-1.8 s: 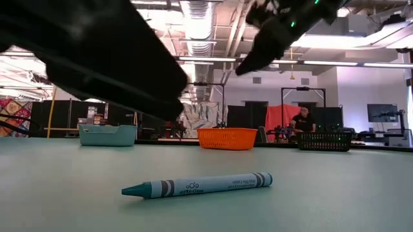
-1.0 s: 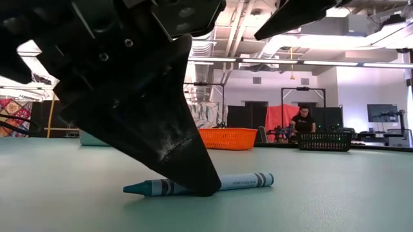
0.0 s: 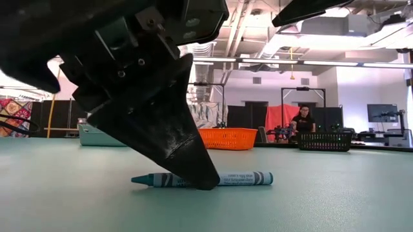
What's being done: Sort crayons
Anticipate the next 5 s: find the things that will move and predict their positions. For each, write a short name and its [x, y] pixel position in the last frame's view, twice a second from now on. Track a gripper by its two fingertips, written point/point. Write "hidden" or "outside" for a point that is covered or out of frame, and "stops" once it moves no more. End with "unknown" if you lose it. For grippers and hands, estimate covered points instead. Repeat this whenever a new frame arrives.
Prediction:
teal crayon: [203, 179] [202, 177] [173, 136] [131, 78] [110, 76] [105, 99] [103, 120] hidden hidden hidden hidden
robot's left gripper: [184, 194]/[187, 206] [181, 202]/[181, 203] [169, 162]/[169, 162] [136, 80]/[136, 80] [115, 72]/[115, 72] [108, 101]/[108, 101] [104, 122]/[104, 122] [109, 121]/[108, 124] [124, 91]/[124, 93] [123, 62]/[118, 57] [121, 63]/[113, 56]
robot's right gripper: [282, 18]/[275, 23] [286, 14]/[279, 20] [297, 9]/[288, 15] [332, 41]/[320, 46] [379, 52]/[358, 63] outside/[379, 59] outside/[368, 21] outside/[380, 12] outside [340, 15]/[324, 24] [317, 53]/[308, 57]

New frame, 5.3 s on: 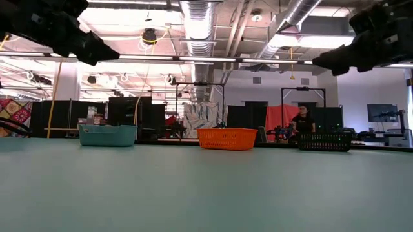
robot's left gripper: [119, 55]/[111, 50] [106, 69]/[97, 65] [99, 62]/[87, 60] [95, 60]/[82, 58] [91, 60]/[76, 55] stops
robot's right gripper: [320, 56]/[313, 60] [329, 48]/[323, 52] [321, 70]/[317, 72] [318, 61]/[316, 64] [325, 58]/[320, 62] stops

